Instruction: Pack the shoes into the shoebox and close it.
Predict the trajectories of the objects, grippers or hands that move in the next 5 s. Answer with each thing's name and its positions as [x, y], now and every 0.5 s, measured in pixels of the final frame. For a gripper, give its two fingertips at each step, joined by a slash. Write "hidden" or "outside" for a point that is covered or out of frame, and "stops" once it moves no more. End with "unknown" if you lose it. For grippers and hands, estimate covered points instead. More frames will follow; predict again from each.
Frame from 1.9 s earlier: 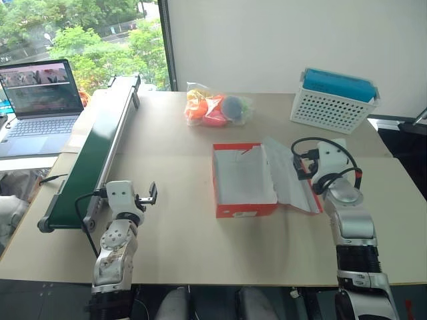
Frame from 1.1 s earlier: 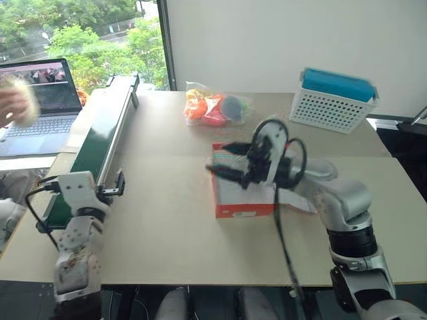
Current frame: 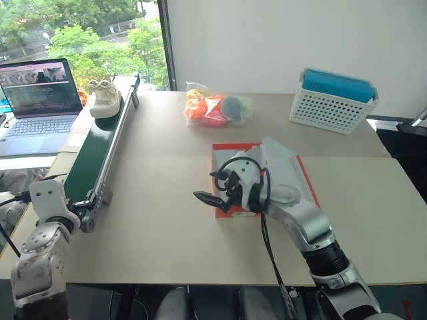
cream floral shoe with bow: [105, 99] [97, 117] [87, 138] [77, 160] [82, 160] [83, 165] [79, 181] [72, 200] [77, 195] [120, 154] [177, 155]
left gripper: [53, 193]/[86, 191] [48, 190]/[81, 188] [47, 189]/[81, 187] [46, 188]/[80, 185] [63, 184]/[94, 184] [78, 178]/[108, 181] [94, 183]/[125, 181] [98, 193]/[115, 179] [103, 191]/[109, 175] [137, 168]/[149, 166] [191, 174]/[202, 179]
right gripper: [193, 193]/[209, 173] [195, 187]/[212, 169] [196, 187]/[213, 169] [196, 186]/[214, 169] [197, 184]/[216, 168] [199, 183]/[218, 167] [200, 184]/[219, 168] [202, 186]/[220, 169] [204, 185]/[221, 170] [205, 172]/[219, 162] [213, 136]/[217, 139]

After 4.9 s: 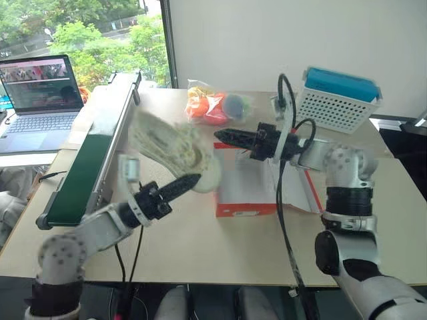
cream floral shoe with bow: [175, 152] [183, 167] [192, 182] [198, 193] [202, 191] [206, 172] [232, 171] [258, 171] [267, 174] [264, 179] hidden
red shoebox with hinged lid: [257, 178] [257, 177] [256, 177] [256, 176] [256, 176] [256, 176] [261, 176] [267, 177] stops
left gripper: [190, 171]/[201, 175] [196, 185]/[207, 192] [203, 199]/[214, 209] [207, 211]/[220, 223] [209, 207]/[221, 219] [211, 185]/[223, 196] [203, 176]/[217, 194] [194, 167]/[210, 192] [193, 162]/[209, 189] [186, 150]/[206, 174] [132, 164]/[156, 177]
right gripper: [214, 134]/[218, 136] [208, 144]/[214, 149] [203, 154]/[210, 163] [197, 162]/[206, 174] [195, 166]/[202, 170] [196, 145]/[202, 150] [226, 150]/[230, 154] [256, 155]/[259, 158] [262, 157]/[272, 159] [253, 147]/[271, 145] [229, 162]/[247, 153]

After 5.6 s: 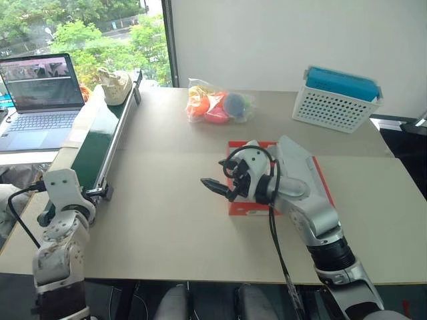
cream floral shoe with bow: [116, 87] [107, 104] [98, 124] [86, 148] [82, 161] [88, 130] [167, 125] [193, 129] [199, 133] [200, 133] [218, 142]
left gripper: [68, 181]/[97, 180] [66, 180]/[96, 178] [64, 179]/[94, 178] [59, 179]/[91, 177] [66, 178]/[96, 177] [78, 150]/[107, 145] [159, 146]/[183, 146] [184, 150]/[206, 152] [189, 152]/[212, 155] [189, 153]/[212, 156] [194, 163]/[214, 176]
right gripper: [200, 179]/[218, 163] [201, 180]/[220, 164] [202, 179]/[221, 164] [203, 179]/[221, 163] [204, 176]/[224, 161] [204, 171]/[225, 157] [208, 128]/[221, 141] [209, 118]/[219, 138] [206, 124]/[217, 144] [208, 131]/[216, 143] [224, 138]/[231, 145]

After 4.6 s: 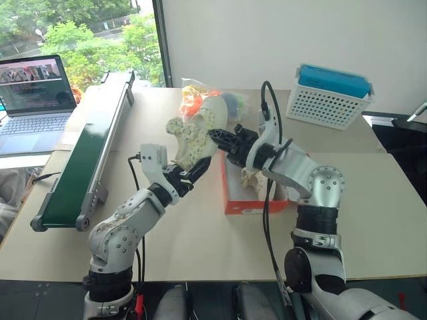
cream floral shoe with bow: [260, 179] [262, 179] [264, 179] [269, 180] [274, 180] [271, 183] [268, 181] [273, 180] stops
cream floral shoe with bow: [200, 133] [222, 144] [244, 155] [249, 170] [254, 175] [248, 183] [246, 180] [250, 179] stops
red shoebox with hinged lid: [266, 176] [267, 176] [269, 176] [271, 176] [273, 177] [270, 180] [267, 177] [272, 177] [272, 177] [273, 177] [279, 175]
left gripper: [189, 153]/[211, 157] [195, 166]/[215, 181] [201, 179]/[219, 205] [204, 181]/[224, 206] [208, 183]/[230, 207] [208, 184]/[231, 207] [208, 182]/[230, 206] [203, 175]/[224, 199] [190, 159]/[206, 182] [197, 157]/[212, 181] [198, 156]/[213, 180]
right gripper: [208, 132]/[216, 143] [228, 140]/[235, 146] [248, 147]/[253, 149] [252, 162]/[256, 163] [256, 168]/[260, 169] [249, 179]/[253, 175] [236, 176]/[239, 176] [267, 158]/[272, 161] [307, 190]/[310, 192] [299, 216]/[304, 218] [307, 200]/[321, 201]

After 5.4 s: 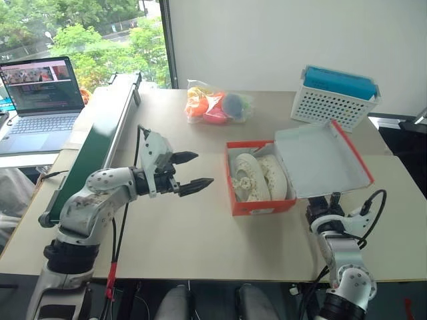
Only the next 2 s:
red shoebox with hinged lid: [284, 173] [268, 172] [259, 177] [254, 177] [257, 175]
left gripper: [199, 155]/[214, 179] [199, 154]/[215, 178] [199, 152]/[216, 176] [190, 155]/[211, 177] [180, 154]/[204, 171]
right gripper: [314, 187]/[336, 187] [268, 171]/[279, 173] [234, 162]/[236, 167] [231, 162]/[232, 167] [262, 140]/[268, 139]

